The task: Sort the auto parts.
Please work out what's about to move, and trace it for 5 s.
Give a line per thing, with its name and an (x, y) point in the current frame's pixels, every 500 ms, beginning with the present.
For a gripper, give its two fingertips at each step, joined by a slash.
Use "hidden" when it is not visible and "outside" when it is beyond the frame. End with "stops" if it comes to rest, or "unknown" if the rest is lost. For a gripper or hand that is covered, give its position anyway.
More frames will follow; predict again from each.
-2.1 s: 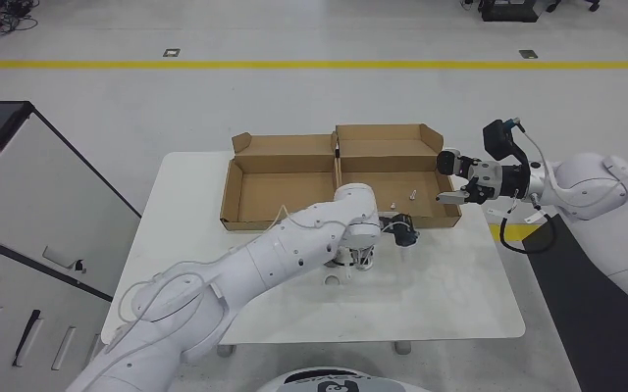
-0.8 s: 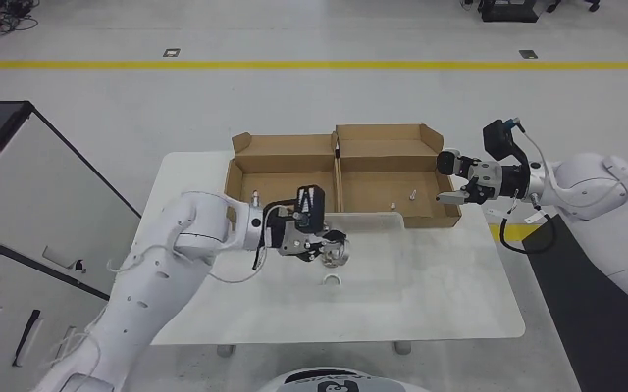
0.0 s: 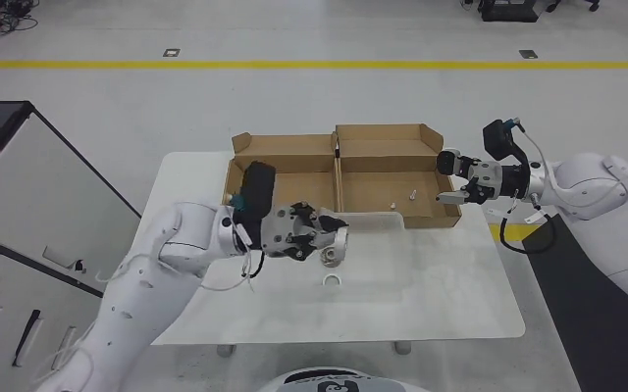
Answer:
white ring: (341, 244) (304, 247) (281, 258) (278, 254) (271, 245) (265, 236) (214, 232) (192, 235) (230, 228) (319, 185) (352, 171)
robot's left gripper: (348, 228)/(348, 229) (313, 225)/(312, 227) (290, 237)/(289, 238) (286, 234)/(286, 236) (227, 198)/(226, 200) (271, 213)/(271, 214) (211, 203)/(210, 205) (199, 205)/(198, 207) (260, 210)/(260, 212) (338, 161)/(338, 162) (358, 173)/(358, 174)

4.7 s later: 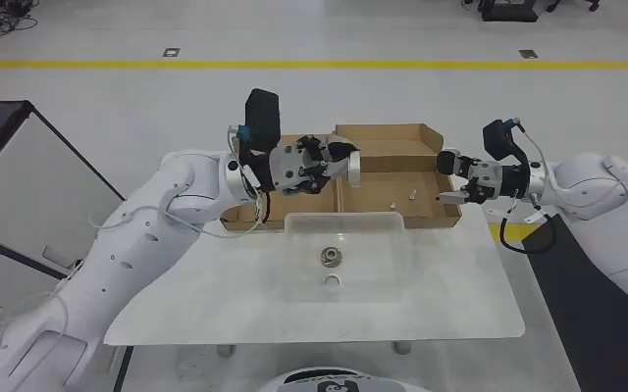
white ring: (354, 169) (351, 172) (347, 175) (330, 184) (316, 191) (311, 195) (309, 199) (310, 200) (312, 201) hidden hidden
robot's left gripper: (359, 154)/(359, 156) (359, 171)/(359, 172) (346, 169)/(346, 169) (324, 174)/(324, 175) (313, 185)/(314, 186) (310, 188)/(311, 189) (308, 193)/(308, 194) (307, 166)/(312, 206) (315, 140)/(320, 188) (340, 139)/(342, 190) (357, 155)/(357, 211)

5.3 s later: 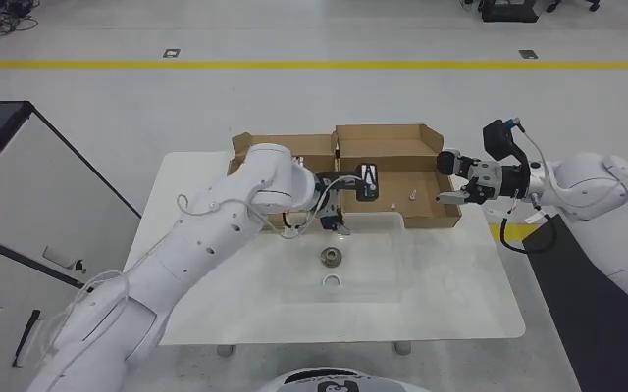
metal flange hub: (331, 257) (331, 257) (331, 257) (331, 257) (331, 257) (331, 257) (331, 257) (331, 257) (331, 257) (332, 252) (342, 238)
robot's left gripper: (344, 178)/(346, 238) (340, 193)/(344, 253) (343, 215)/(350, 273) (339, 229)/(341, 277) (332, 240)/(334, 268) (330, 242)/(332, 267) (330, 243)/(332, 266) (331, 245)/(332, 265) (329, 246)/(331, 266) (330, 246)/(330, 253) (339, 234)/(340, 242)

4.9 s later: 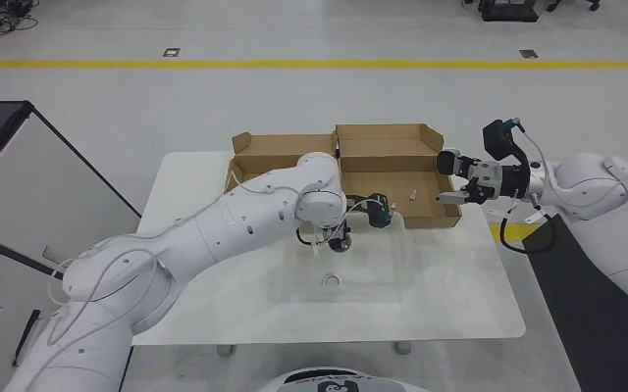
metal flange hub: (339, 241) (354, 227) (351, 223) (348, 218) (330, 210) (288, 197) (263, 189) (245, 188) (201, 184) (205, 192) (208, 199)
robot's left gripper: (338, 236)/(339, 244) (352, 221)/(353, 230) (350, 224)/(349, 234) (351, 216)/(350, 226) (330, 193)/(325, 207) (265, 179)/(253, 194) (268, 179)/(256, 194) (267, 179)/(255, 194) (212, 173)/(192, 188) (264, 199)/(251, 215) (174, 181)/(150, 198)

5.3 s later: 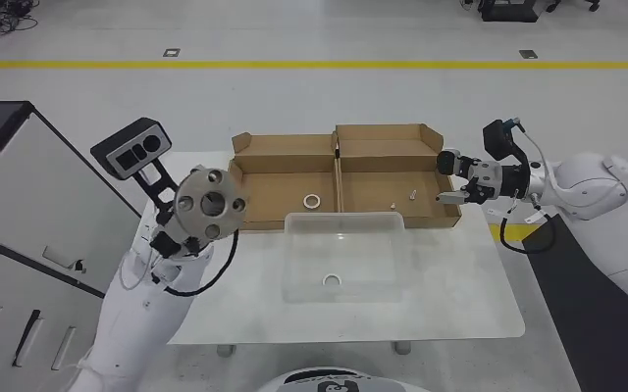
metal flange hub: (210, 204) (241, 211) (184, 199) (226, 188) (269, 177) (312, 176) (342, 186) (337, 166) (312, 166) (291, 174) (287, 188)
robot's left gripper: (219, 192)/(202, 208) (246, 198)/(231, 214) (195, 187)/(174, 203) (195, 186)/(174, 203) (257, 184)/(242, 198) (321, 172)/(315, 182) (346, 178)/(345, 186) (333, 159)/(336, 165) (310, 164)/(313, 170) (290, 170)/(292, 176) (274, 187)/(275, 193)

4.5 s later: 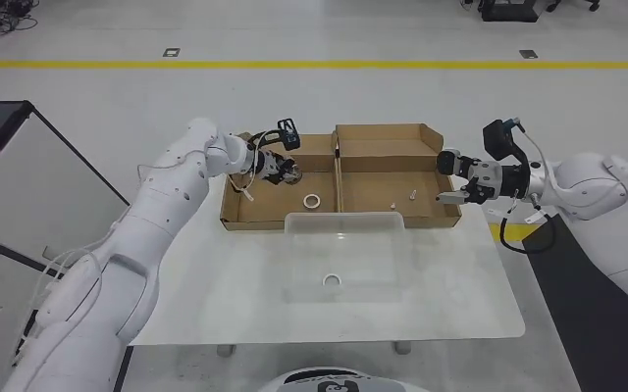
metal flange hub: (291, 174) (287, 188) (283, 200) (283, 202) (283, 203) (283, 203) (283, 203) hidden hidden hidden hidden
robot's left gripper: (290, 170)/(292, 176) (274, 187)/(275, 193) (282, 195)/(284, 200) (277, 180)/(287, 211) (280, 148)/(294, 190) (287, 138)/(301, 181) (292, 143)/(305, 186) (313, 162)/(323, 212) (318, 191)/(332, 242) (320, 205)/(334, 257) (321, 217)/(332, 268)

